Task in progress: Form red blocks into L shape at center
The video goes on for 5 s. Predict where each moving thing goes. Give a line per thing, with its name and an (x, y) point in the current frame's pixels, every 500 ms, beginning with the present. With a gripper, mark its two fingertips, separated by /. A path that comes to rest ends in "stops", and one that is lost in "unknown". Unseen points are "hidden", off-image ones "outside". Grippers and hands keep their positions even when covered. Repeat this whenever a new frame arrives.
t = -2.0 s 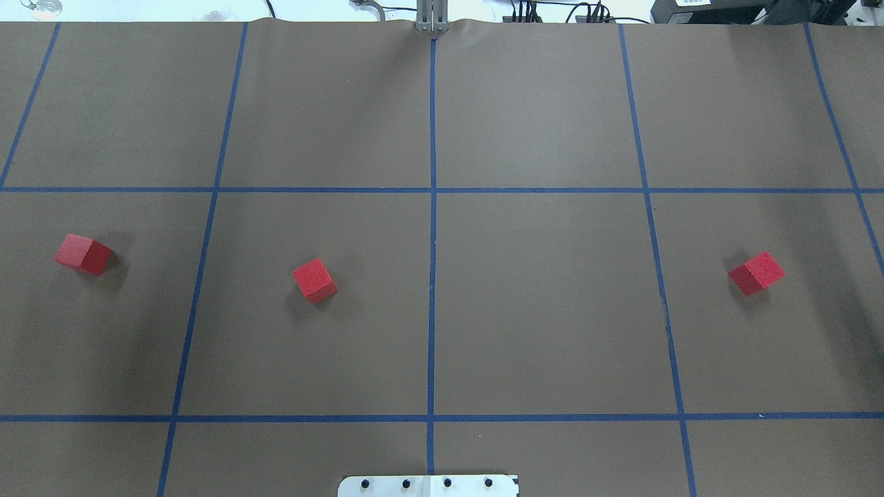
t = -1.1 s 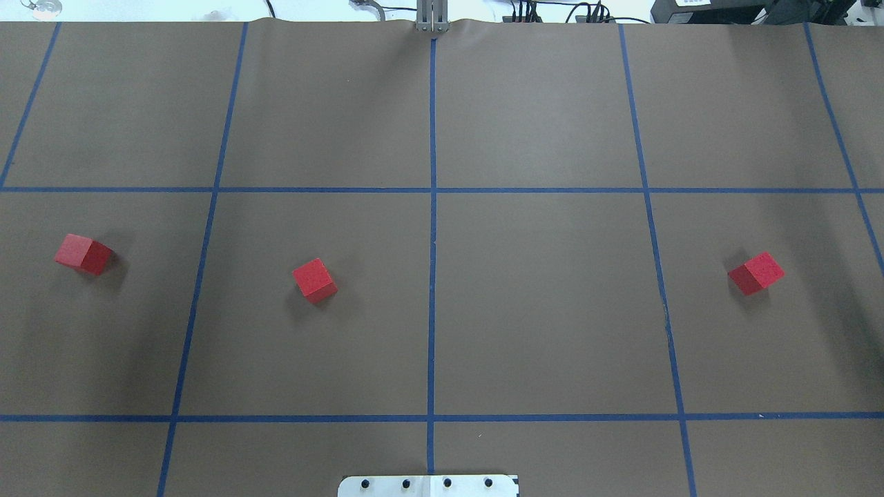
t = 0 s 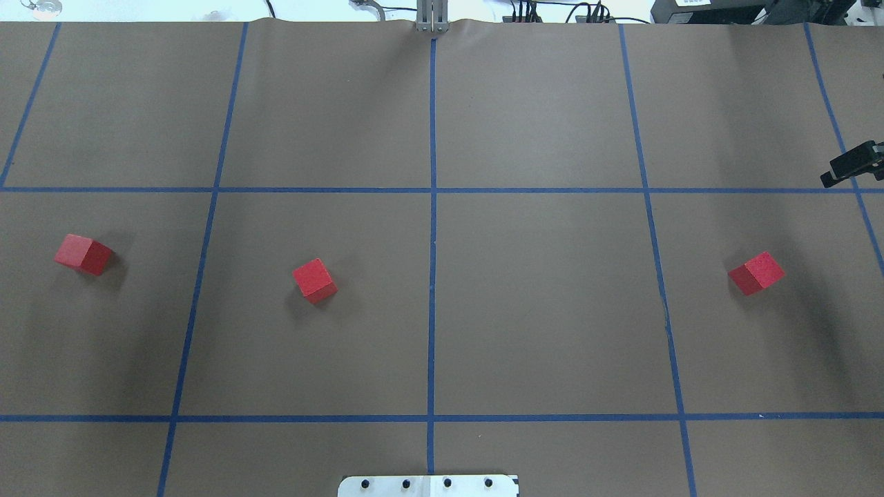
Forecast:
red block: (756, 273) (756, 273) (756, 273) (756, 273) (756, 273) (756, 273) (733, 263) (668, 234) (555, 237) (463, 251) (439, 264)
robot's right gripper: (827, 183)/(875, 175) (777, 205)/(819, 190) (752, 243)/(793, 221) (745, 263)/(784, 239) (744, 276)/(782, 252) (740, 281)/(775, 259) (745, 270)/(768, 256) (675, 225)/(703, 219) (519, 226)/(551, 228) (448, 248)/(479, 252) (424, 257)/(454, 262)

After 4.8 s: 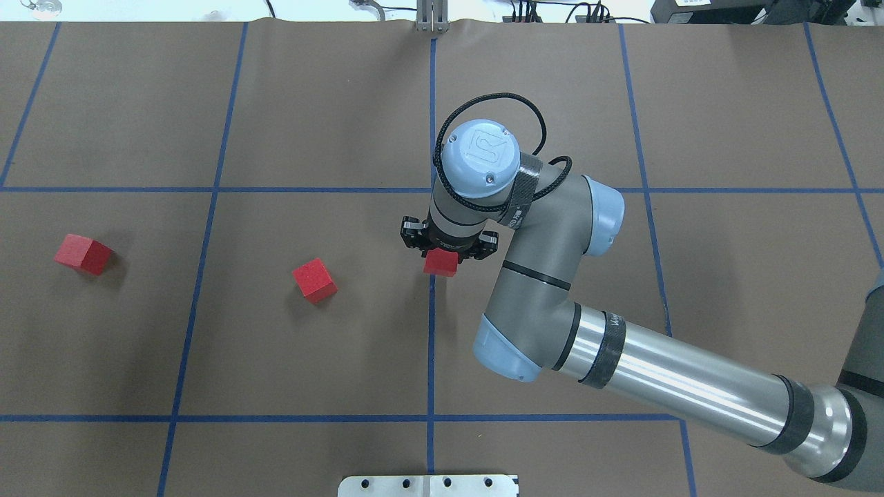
red block: (441, 261) (434, 270) (433, 276) stops
robot's left gripper: outside outside outside outside outside outside (47, 198)/(101, 184) (215, 239)/(270, 218) (274, 295)/(326, 269) (277, 299)/(327, 273) (286, 296)/(335, 270)
robot's right gripper: (429, 253)/(460, 258) (420, 266)/(450, 270) (422, 271)/(452, 275) (423, 274)/(453, 277) (412, 273)/(460, 277) (426, 247)/(481, 254) (544, 185)/(601, 193) (643, 161)/(700, 166) (692, 139)/(750, 146) (704, 136)/(763, 144) (706, 134)/(765, 142)

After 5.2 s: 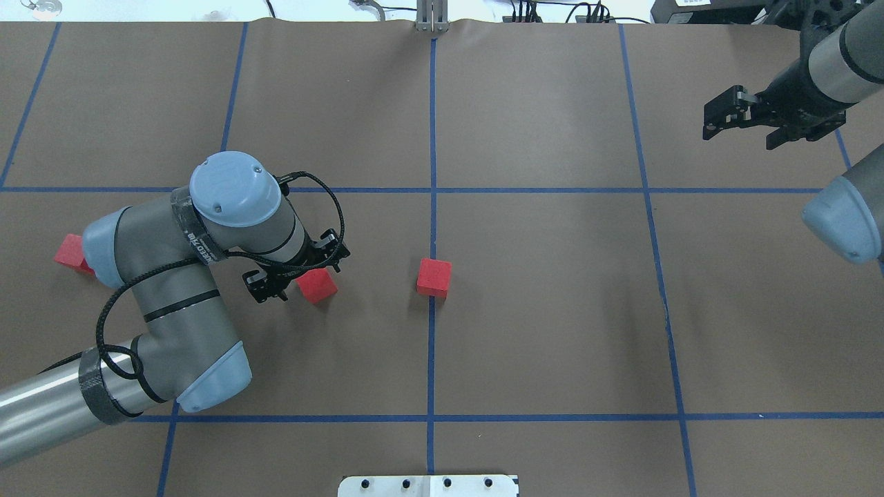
red block: (316, 283) (316, 283) (316, 283) (322, 275) (339, 251) (377, 224) (413, 210) (426, 220) (432, 225) (434, 230) (436, 235)
robot's left gripper: (289, 294)/(338, 269) (294, 289)/(341, 265) (290, 283)/(335, 260) (299, 281)/(328, 267) (324, 250)/(352, 239) (359, 208)/(389, 208) (405, 199)/(433, 201) (419, 211)/(447, 214) (422, 215)/(450, 217) (424, 217)/(452, 219) (425, 224)/(453, 226)

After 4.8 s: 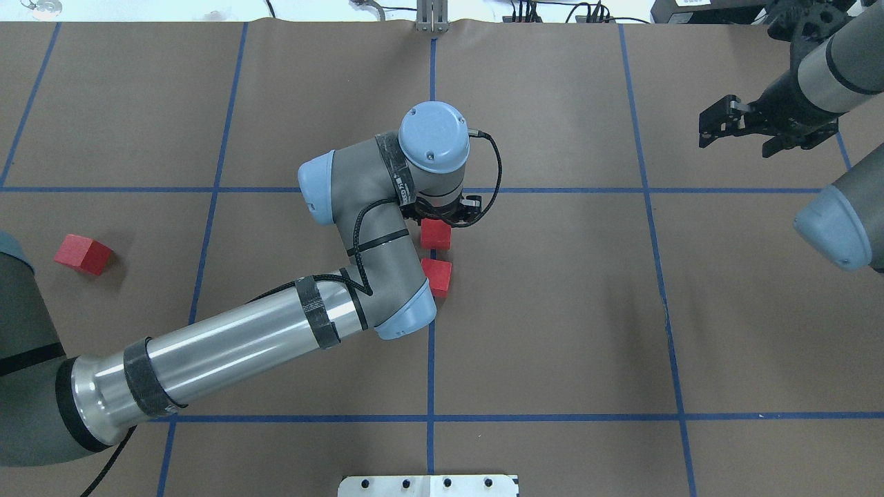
red block: (434, 277) (434, 277) (434, 278) (434, 283) (434, 290) (435, 295) stops
red block: (435, 233) (438, 240) (430, 248) (428, 254) (430, 259) (433, 264) stops
robot's left gripper: (424, 221)/(453, 223) (426, 229)/(454, 230) (418, 237)/(447, 239) (416, 245)/(445, 247) (420, 255)/(449, 257) (422, 259)/(451, 261) (422, 259)/(451, 261) (419, 258)/(456, 261) (418, 254)/(469, 256) (344, 243)/(398, 244) (174, 231)/(230, 235)

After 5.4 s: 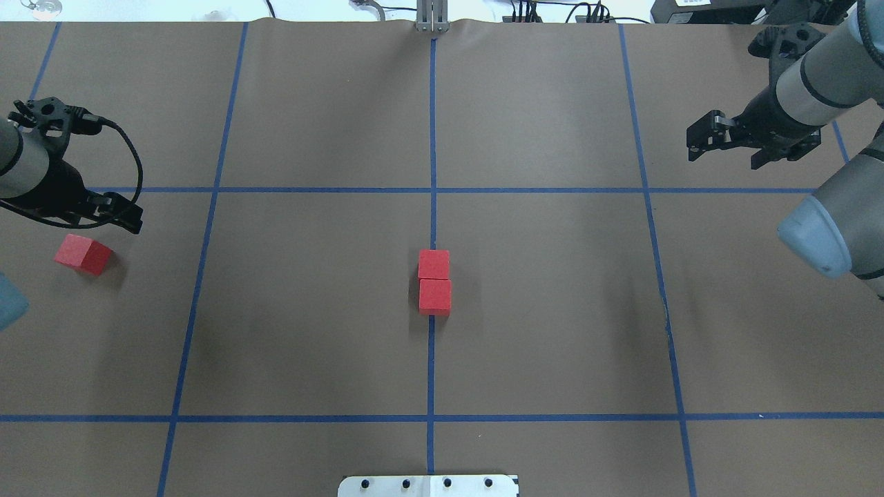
red block: (84, 254) (84, 254) (84, 254) (84, 254) (84, 254) (86, 248) (94, 226) (186, 213) (286, 225) (357, 246) (378, 262)
robot's left gripper: (84, 220)/(139, 229) (70, 217)/(118, 235) (70, 233)/(115, 247) (69, 238)/(113, 249) (67, 240)/(110, 250) (82, 235)/(110, 242) (84, 215)/(114, 217) (152, 202)/(180, 188) (276, 230)/(294, 205) (348, 267)/(357, 238) (364, 276)/(368, 247)

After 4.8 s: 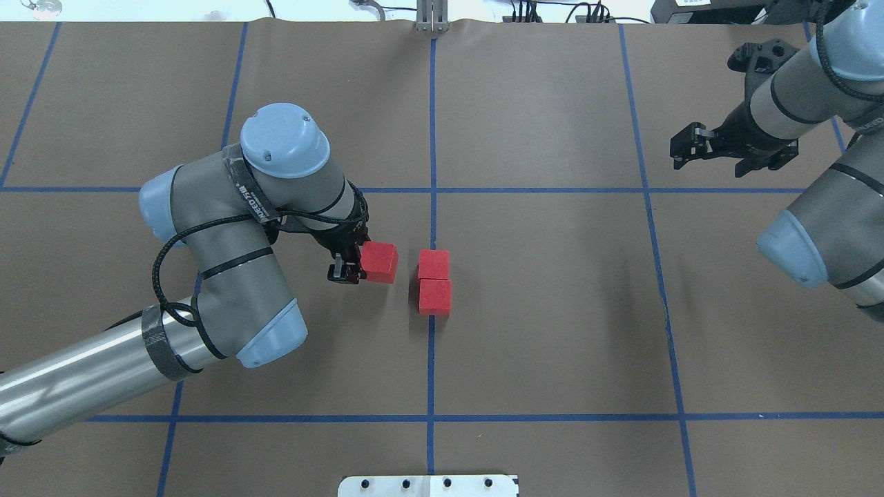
red block: (378, 262) (385, 256) (394, 252) (397, 254) (399, 259) (400, 263) stops
robot's left gripper: (362, 276)/(367, 247) (368, 273)/(370, 245) (383, 266)/(383, 238) (385, 271)/(385, 243) (386, 275)/(386, 248) (387, 278)/(387, 251) (388, 280)/(388, 253) (390, 282)/(390, 254) (392, 282)/(392, 254) (392, 283)/(392, 255) (391, 290)/(391, 243)

